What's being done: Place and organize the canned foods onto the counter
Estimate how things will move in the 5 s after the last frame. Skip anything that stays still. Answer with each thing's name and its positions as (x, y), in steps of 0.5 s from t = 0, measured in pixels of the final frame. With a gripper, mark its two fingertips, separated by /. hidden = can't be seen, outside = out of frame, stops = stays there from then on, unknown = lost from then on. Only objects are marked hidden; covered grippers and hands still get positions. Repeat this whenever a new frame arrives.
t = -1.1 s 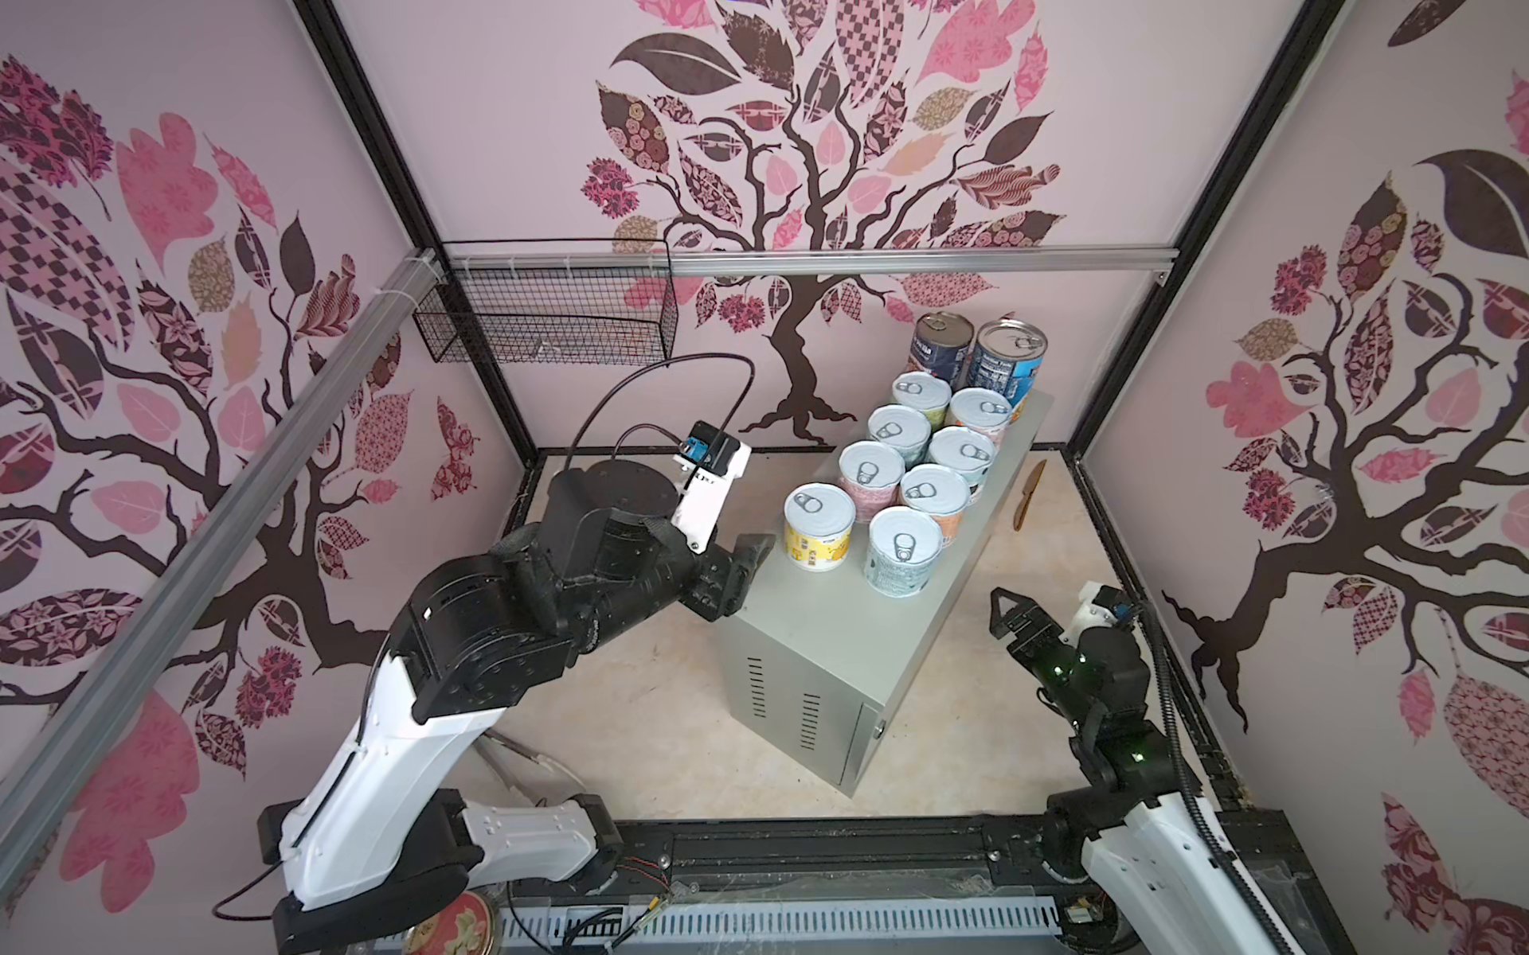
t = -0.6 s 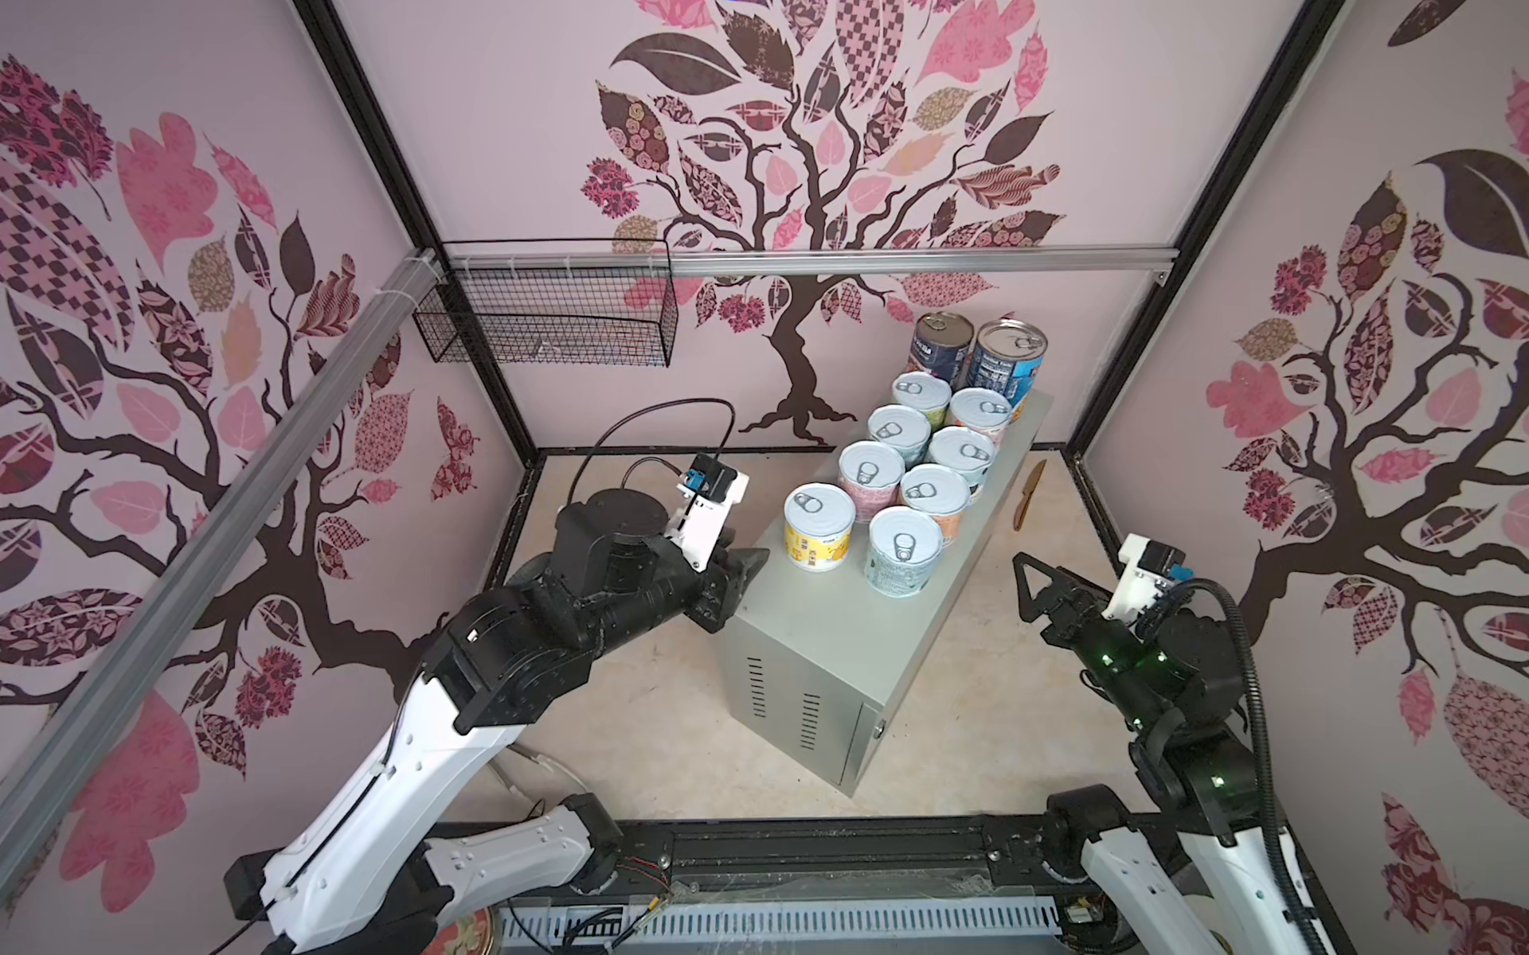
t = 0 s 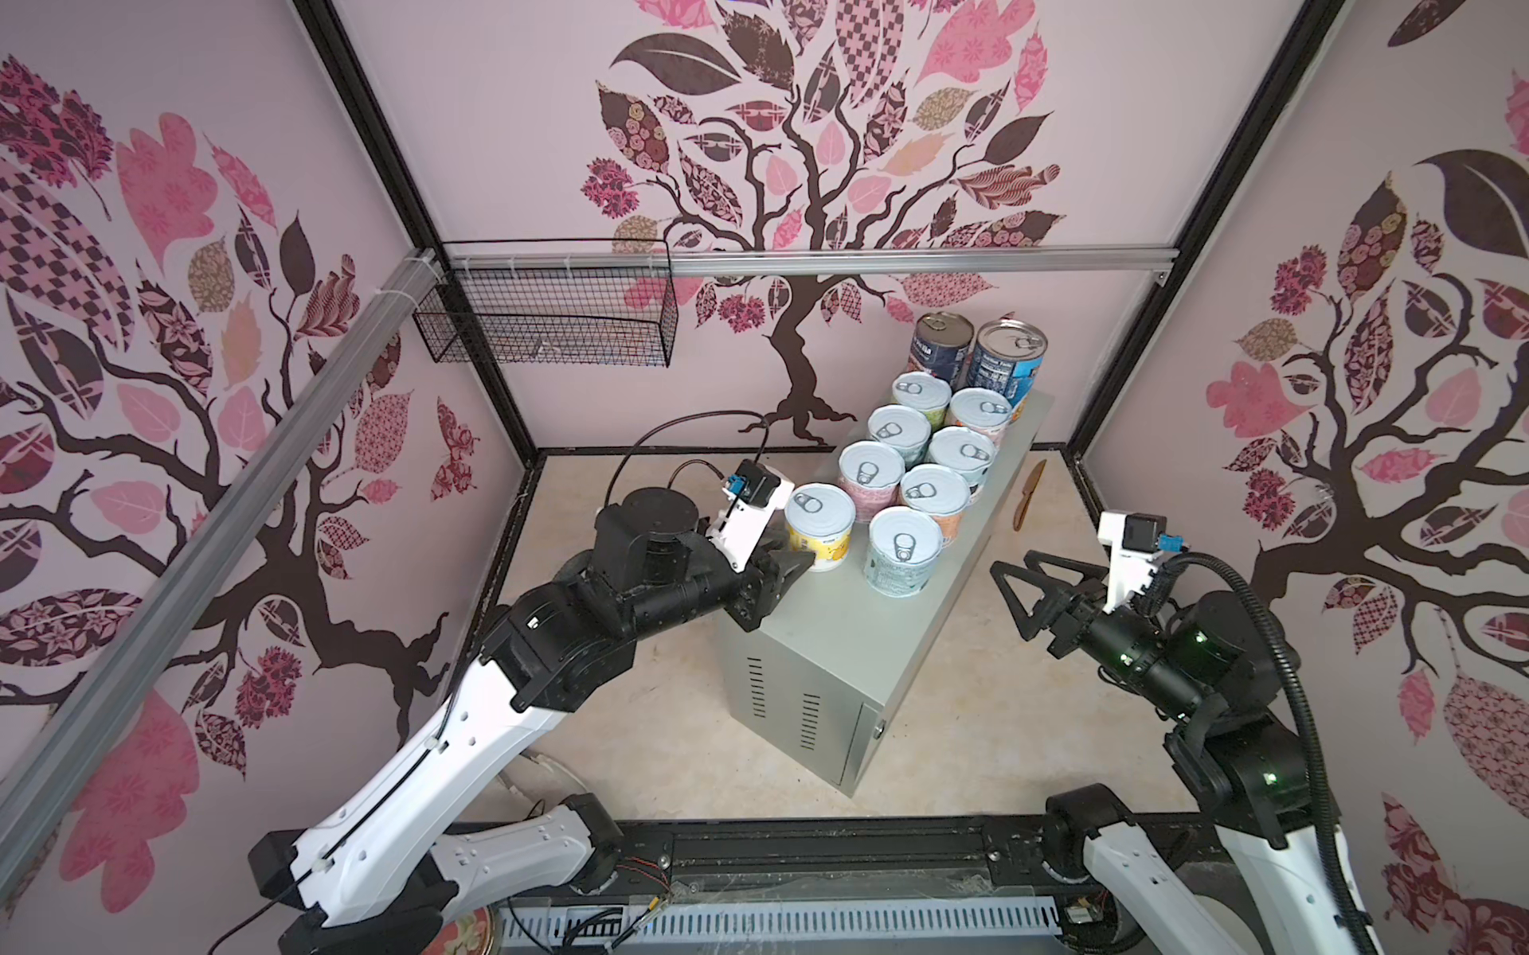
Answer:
robot's left gripper: (788, 537)/(811, 557) (806, 534)/(827, 553) (804, 538)/(826, 557) (794, 542)/(816, 562) (787, 545)/(809, 565) (708, 512)/(742, 523) (608, 545)/(665, 532) (578, 582)/(639, 560) (545, 609)/(598, 577) (550, 580)/(606, 560) (560, 574)/(615, 557)
robot's right gripper: (991, 566)/(1023, 556) (973, 581)/(995, 565) (958, 579)/(977, 559) (858, 629)/(889, 593) (879, 613)/(914, 580) (967, 574)/(1012, 556) (995, 574)/(1056, 574) (1015, 581)/(1073, 610) (1045, 591)/(1103, 627) (1036, 579)/(1096, 610) (1022, 563)/(1081, 590)

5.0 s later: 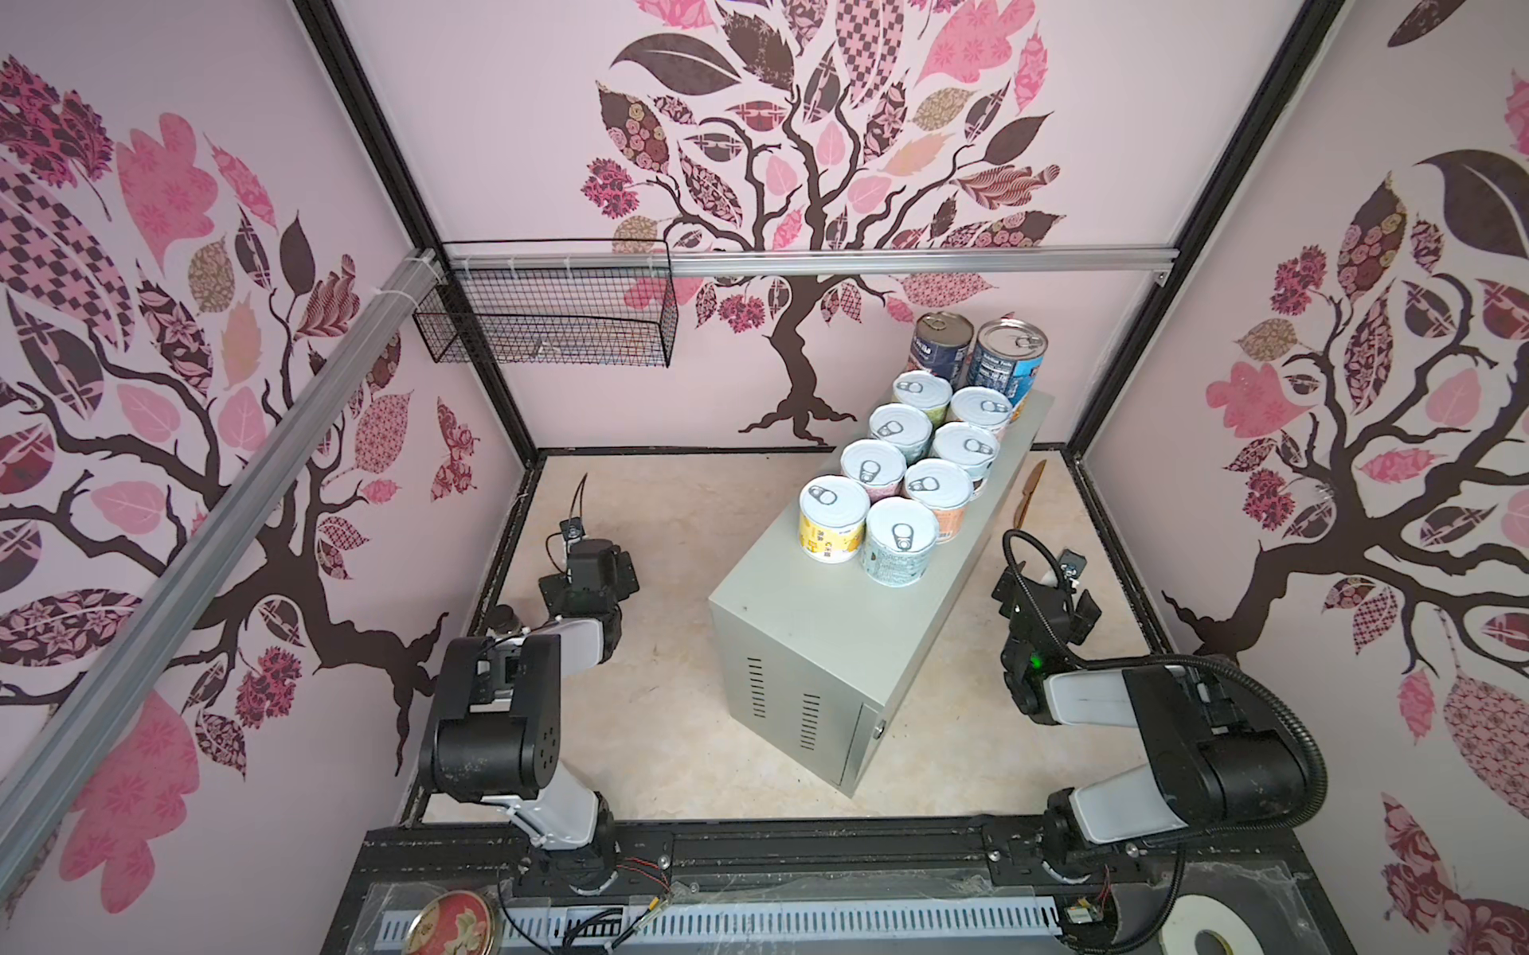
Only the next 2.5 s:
robot's right gripper: (1023, 564)/(1082, 592) (997, 598)/(1061, 613) (991, 584)/(1054, 594) (993, 565)/(1052, 578) stops

